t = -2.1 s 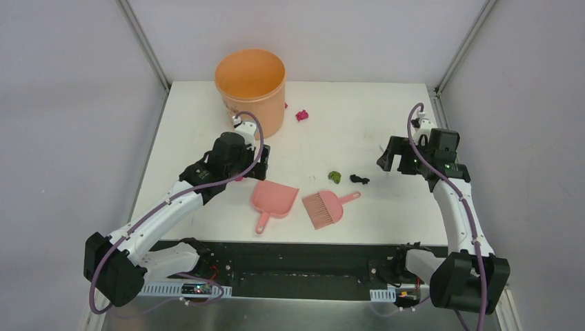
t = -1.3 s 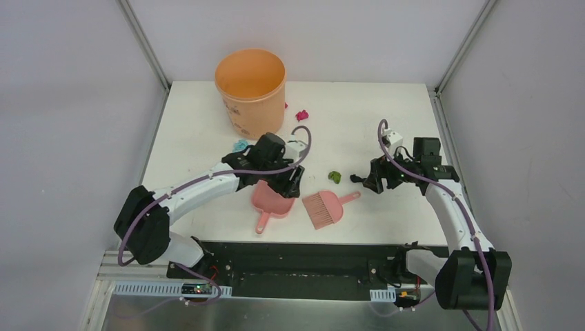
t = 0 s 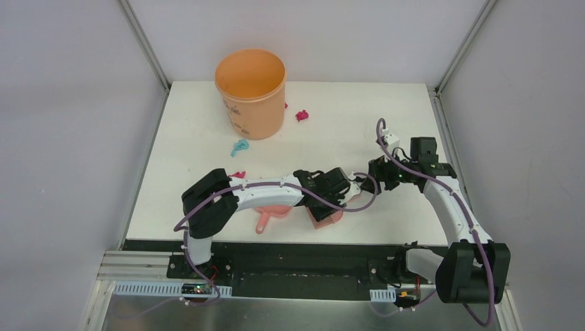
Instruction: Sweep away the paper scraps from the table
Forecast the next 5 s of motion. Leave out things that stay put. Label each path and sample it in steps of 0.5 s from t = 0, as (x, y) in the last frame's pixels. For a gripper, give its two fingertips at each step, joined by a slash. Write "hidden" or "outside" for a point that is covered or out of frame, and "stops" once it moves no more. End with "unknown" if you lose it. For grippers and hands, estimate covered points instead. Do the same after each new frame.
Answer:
pink hand brush: (327, 207) (328, 208) (328, 201) (326, 190) (327, 188) (332, 192) (336, 197) (345, 199) (353, 202) (351, 210) (347, 218)
robot's left gripper: (321, 211)/(325, 218) (324, 215)/(326, 219) (328, 211)/(328, 212) (328, 191)/(329, 192) (319, 190)/(320, 190) (326, 194)/(326, 195) (335, 202)/(336, 203) (346, 204)/(346, 204) (346, 200)/(350, 215) (323, 172)/(331, 201) (341, 206)/(343, 217)
robot's right gripper: (361, 186)/(374, 178) (362, 184)/(375, 177) (361, 181)/(374, 174) (363, 171)/(377, 167) (362, 170)/(368, 177) (361, 173)/(364, 181) (360, 168)/(363, 176) (361, 171)/(365, 176) (364, 174)/(364, 174) (360, 182)/(360, 182) (356, 188)/(355, 188)

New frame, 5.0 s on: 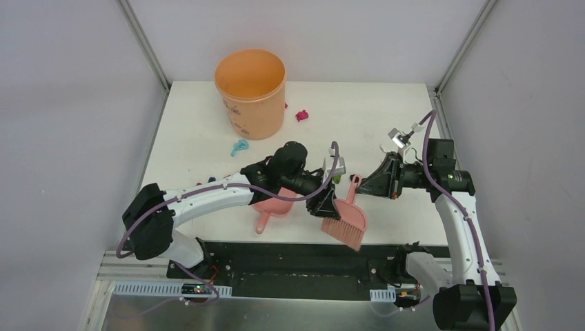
pink hand brush: (346, 219) (333, 210) (330, 216) (330, 222) (329, 213) (327, 208) (320, 211) (314, 218) stops
robot's left gripper: (342, 207)/(342, 216) (326, 207)/(326, 209) (318, 219)/(318, 221) (324, 219)/(324, 221) (327, 211)/(328, 217) (329, 195)/(330, 197) (316, 204)/(317, 205) (317, 209)/(317, 211) (317, 210)/(317, 212) (318, 210)/(318, 212) (315, 198)/(318, 209)
robot's right gripper: (356, 188)/(355, 188) (357, 202)/(361, 184) (350, 201)/(354, 181) (342, 199)/(343, 187) (342, 192)/(342, 191) (346, 180)/(346, 179) (355, 195)/(358, 178) (345, 212)/(344, 196) (337, 202)/(337, 194) (337, 206)/(337, 200) (339, 203)/(339, 203)

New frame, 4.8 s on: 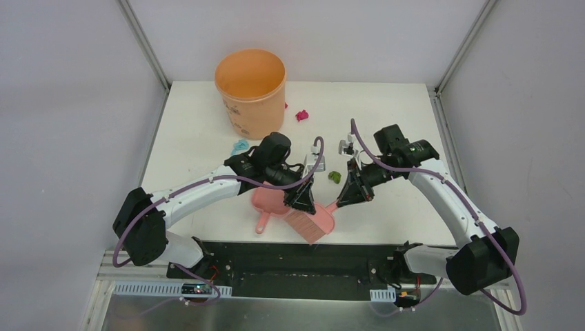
orange bucket: (251, 93) (251, 93) (251, 93) (251, 93) (251, 93) (251, 93) (251, 93) (251, 93) (247, 96) (238, 101) (233, 103)
pink hand brush: (314, 220) (326, 201) (338, 177) (338, 177) (339, 177) (348, 154) (358, 132) (330, 102) (303, 86) (282, 88) (307, 106)
pink dustpan: (272, 202) (272, 202) (272, 202) (272, 202) (273, 201) (286, 201) (298, 200) (294, 209) (298, 210) (302, 211) (307, 213)
long magenta paper scrap: (282, 105) (282, 105) (282, 105) (282, 105) (282, 105) (282, 105) (282, 105) (282, 105) (282, 104) (284, 102) (314, 110)
light blue paper scrap: (239, 147) (239, 147) (239, 147) (239, 147) (239, 147) (239, 147) (239, 147) (239, 147) (238, 149) (235, 154) (233, 157)
robot's left gripper: (318, 209)/(318, 211) (289, 176)/(304, 190) (258, 211)/(277, 222) (252, 221)/(269, 230) (255, 223)/(266, 230) (262, 225)/(268, 228) (272, 214)/(278, 219) (268, 223)/(273, 228) (274, 226)/(279, 231) (277, 229)/(282, 234) (281, 232)/(287, 237)
robot's right gripper: (337, 204)/(337, 203) (352, 185)/(353, 185) (361, 175)/(361, 174) (361, 176)/(362, 175) (361, 175)/(362, 175) (361, 175)/(362, 175) (375, 133)/(376, 132) (341, 102)/(342, 102) (322, 79)/(322, 80) (289, 90)/(289, 91) (307, 104)/(308, 105)

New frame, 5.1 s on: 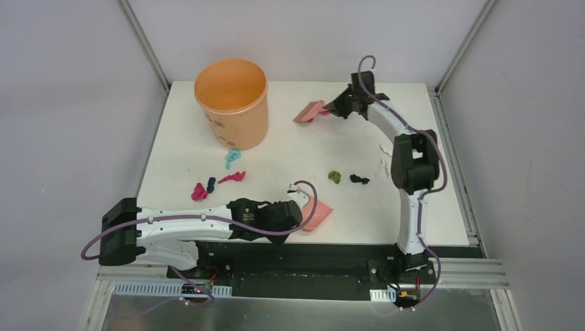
pink hand brush: (314, 112) (366, 123) (388, 119) (381, 126) (357, 151) (345, 167) (351, 163) (358, 155) (342, 158) (320, 170) (325, 172)
pink dustpan: (309, 214) (311, 213) (313, 214) (321, 213) (333, 208) (336, 207) (329, 209) (307, 213) (293, 214) (298, 212) (304, 209)
small magenta paper scrap: (309, 118) (355, 149) (366, 159) (366, 159) (360, 176) (345, 198) (329, 207) (309, 210) (296, 211) hidden (307, 219)
long magenta paper scrap: (322, 112) (357, 131) (365, 141) (364, 142) (355, 162) hidden hidden (330, 174) (326, 176) (319, 179) hidden
black paper scrap: (359, 179) (359, 179) (359, 179) (359, 179) (357, 188) (348, 204) (335, 213) (316, 213) (303, 211) (308, 212) (315, 213)
white paper scrap: (388, 151) (388, 151) (388, 151) (388, 151) hidden hidden (360, 194) stops
robot's left gripper: (281, 231)/(286, 235) (279, 225)/(284, 230) (284, 224)/(288, 230) (292, 217)/(296, 223) (306, 214)/(310, 220) (309, 211)/(313, 217) (303, 212)/(307, 217) (280, 224)/(285, 229) (264, 231)/(270, 235) (275, 229)/(280, 234) (284, 225)/(289, 230)
robot's right gripper: (326, 108)/(327, 109) (393, 132)/(393, 133) (399, 113)/(401, 113) (386, 117)/(387, 117) (358, 143)/(359, 143) (344, 168)/(345, 168) (365, 152)/(366, 151) (368, 142)/(369, 142) (347, 148)/(348, 147) (321, 166)/(322, 166) (333, 166)/(334, 165)

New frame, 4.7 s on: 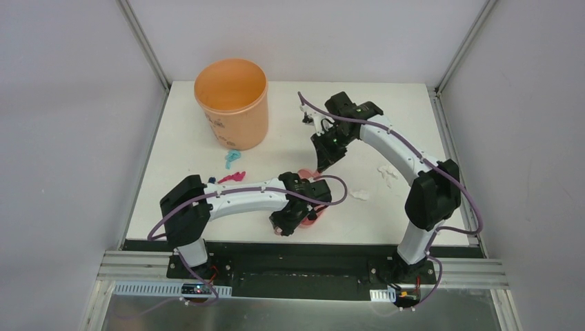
pink hand brush: (312, 177) (334, 169) (349, 174) (348, 169) (355, 162) (362, 154) (367, 153) stops
pink dustpan: (303, 210) (305, 208) (308, 205) (311, 204) (310, 197) (310, 186) (308, 154) (279, 111) (273, 87) (259, 78) (245, 69)
small magenta paper scrap: (306, 219) (307, 219) (308, 215) (311, 214) (310, 208) hidden (307, 163) (278, 119) (271, 94) (254, 85) (236, 78)
long magenta paper scrap: hidden hidden hidden hidden hidden hidden hidden (275, 109) (269, 85) (255, 76) (240, 69)
black paper scrap: (314, 214) (316, 213) (318, 211) (320, 210) (320, 202) (320, 191) (316, 160) (286, 113) (277, 87) (261, 80) (245, 74)
robot's left gripper: (279, 227)/(284, 232) (280, 224)/(285, 229) (282, 222)/(286, 227) (284, 221)/(288, 226) (284, 219)/(288, 224) (282, 209)/(287, 214) (280, 178)/(286, 183) (253, 138)/(260, 141) (251, 117)/(258, 119) (253, 110)/(259, 110) (250, 107)/(256, 106)
robot's right gripper: (320, 170)/(320, 170) (345, 159)/(346, 158) (369, 169)/(370, 170) (371, 166)/(371, 166) (376, 164)/(376, 164) (385, 156)/(386, 157) (389, 157)/(390, 157) stops

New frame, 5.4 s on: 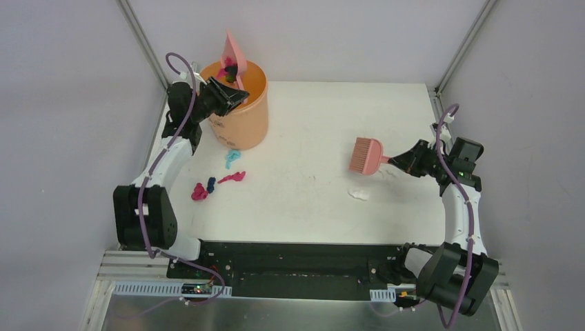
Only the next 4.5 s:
pink hand brush: (370, 156) (371, 156) (371, 156) (372, 156) (374, 155) (378, 155) (384, 156) (388, 156) (388, 159) (421, 150)
pink dustpan: (235, 62) (239, 60) (239, 56) (241, 53) (276, 66) (291, 113) (302, 159) (313, 200) (318, 203) (322, 203)
robot's left gripper: (246, 95)/(249, 91) (252, 84)/(251, 81) (252, 85)/(250, 82) (254, 87)/(252, 84) (271, 104)/(275, 104) (280, 163)/(284, 165) (288, 200)/(291, 205) (281, 209)/(285, 214) (283, 211)/(289, 221) (287, 211)/(290, 217)
robot's right gripper: (390, 160)/(391, 160) (391, 160)/(392, 160) (392, 160)/(392, 160) (392, 160)/(393, 160) (394, 159)/(394, 159) (399, 159)/(399, 159) (417, 153)/(418, 153) (407, 158)/(408, 158) (406, 160)/(407, 160) (430, 154)/(431, 155)

